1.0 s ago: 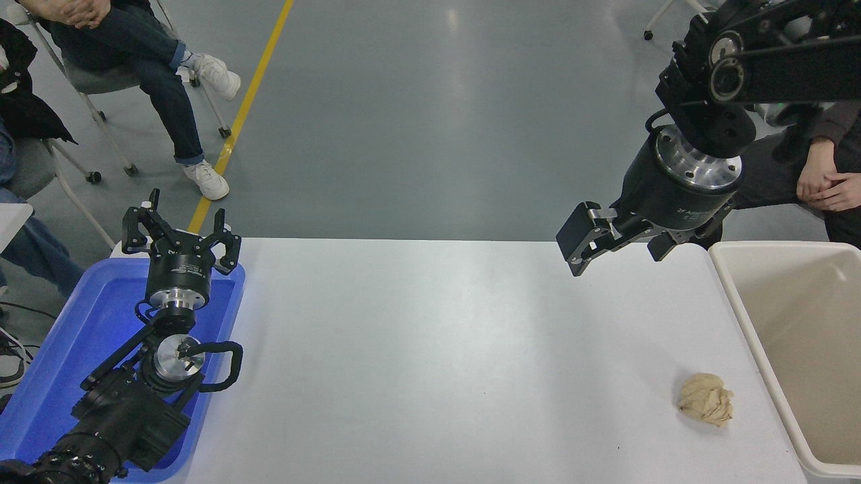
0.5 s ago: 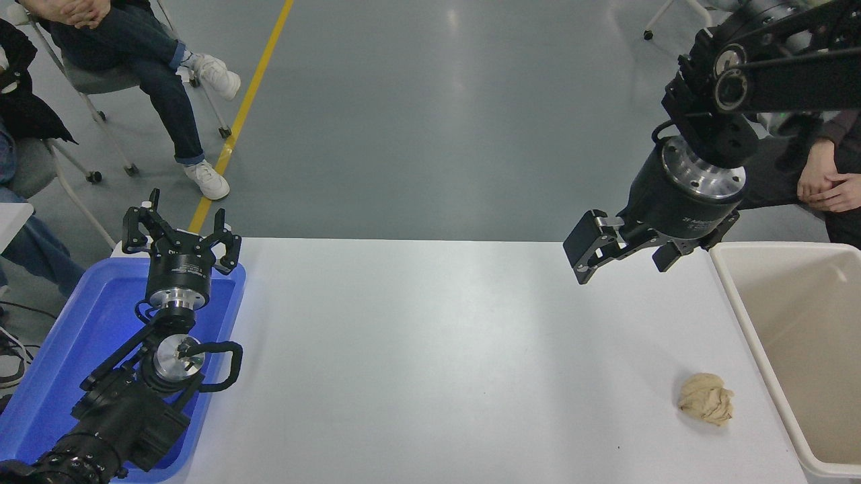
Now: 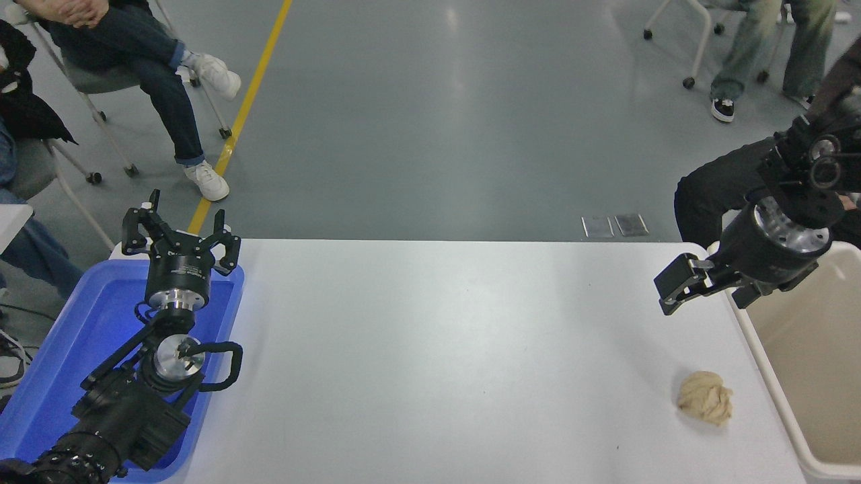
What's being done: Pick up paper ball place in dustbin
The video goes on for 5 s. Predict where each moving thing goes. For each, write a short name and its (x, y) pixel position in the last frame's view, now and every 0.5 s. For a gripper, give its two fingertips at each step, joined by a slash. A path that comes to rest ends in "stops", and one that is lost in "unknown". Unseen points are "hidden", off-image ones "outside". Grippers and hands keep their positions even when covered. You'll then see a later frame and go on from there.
crumpled brown paper ball: (705, 399) (705, 399) (708, 402) (714, 401) (732, 370) (799, 273) (839, 216) (844, 215) hidden (821, 346) (798, 357)
robot's right gripper: (671, 311)/(739, 307) (693, 363)/(753, 363) (692, 390)/(749, 394) (709, 398)/(709, 398) (728, 363)/(728, 363) (799, 248)/(799, 248) (838, 192)/(838, 192) outside outside (831, 332)/(836, 333) (782, 334)/(843, 353)

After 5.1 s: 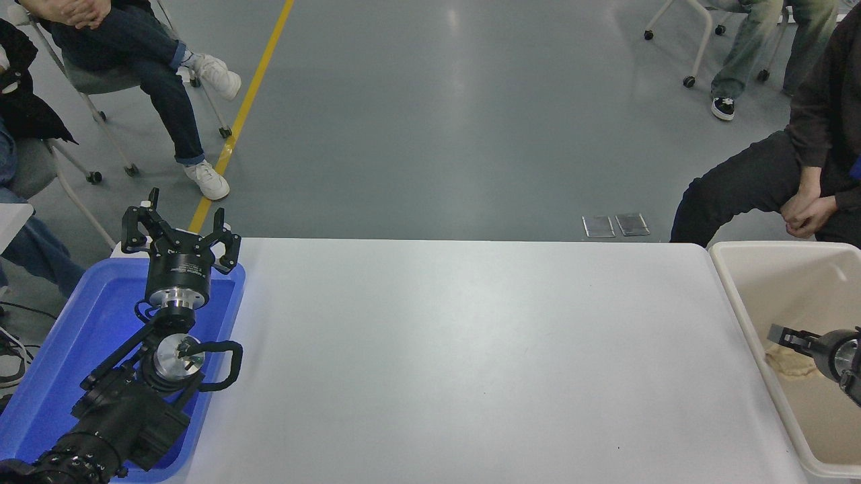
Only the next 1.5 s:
robot's right gripper: (782, 333)/(844, 353) (740, 263)/(779, 298) (669, 180)/(642, 228) (641, 197)/(591, 223)

